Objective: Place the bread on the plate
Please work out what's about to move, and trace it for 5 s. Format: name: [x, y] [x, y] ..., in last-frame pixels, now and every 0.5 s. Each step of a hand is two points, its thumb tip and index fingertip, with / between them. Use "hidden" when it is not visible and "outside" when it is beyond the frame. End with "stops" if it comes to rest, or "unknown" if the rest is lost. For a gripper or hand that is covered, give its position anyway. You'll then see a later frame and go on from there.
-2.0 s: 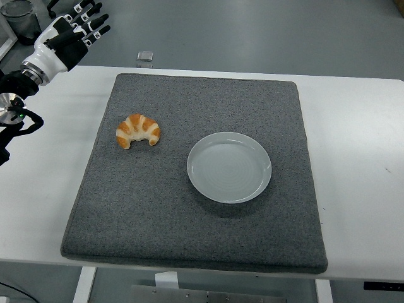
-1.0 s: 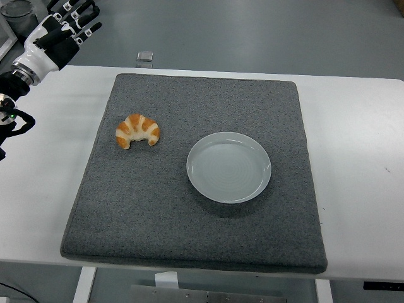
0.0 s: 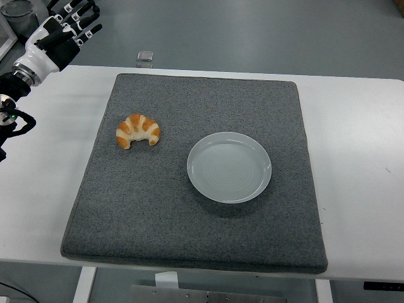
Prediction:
croissant bread: [138, 131] [138, 131] [138, 131] [138, 131] [138, 131] [138, 131] [138, 131] [137, 133] [136, 127] [125, 85] [121, 43]
white and black robot hand: [98, 15]/[83, 0] [124, 43]/[121, 11] [138, 94]/[154, 45] [132, 126]/[160, 81] [134, 140]/[161, 99] [143, 148]/[164, 105] [146, 156]/[167, 116] [146, 143]/[158, 125] [145, 138]/[157, 120] [135, 97]/[147, 78] [132, 57]/[145, 37]

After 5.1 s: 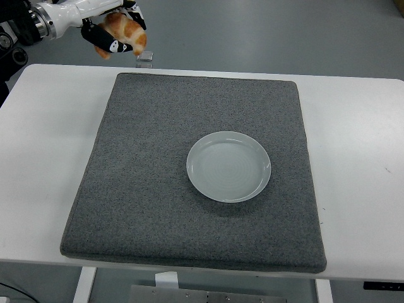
croissant bread: [121, 35] [177, 40] [251, 89] [256, 124] [232, 151] [226, 159] [227, 154] [230, 153] stops
white and black robot hand: [132, 49]/[145, 28] [187, 56]/[204, 37] [259, 104]/[280, 88] [263, 138]/[283, 124] [240, 164]/[258, 150] [234, 172]/[251, 157] [233, 167]/[254, 149] [234, 161]/[260, 122] [229, 114]/[246, 65] [180, 49]/[183, 5] [105, 4]/[99, 0]

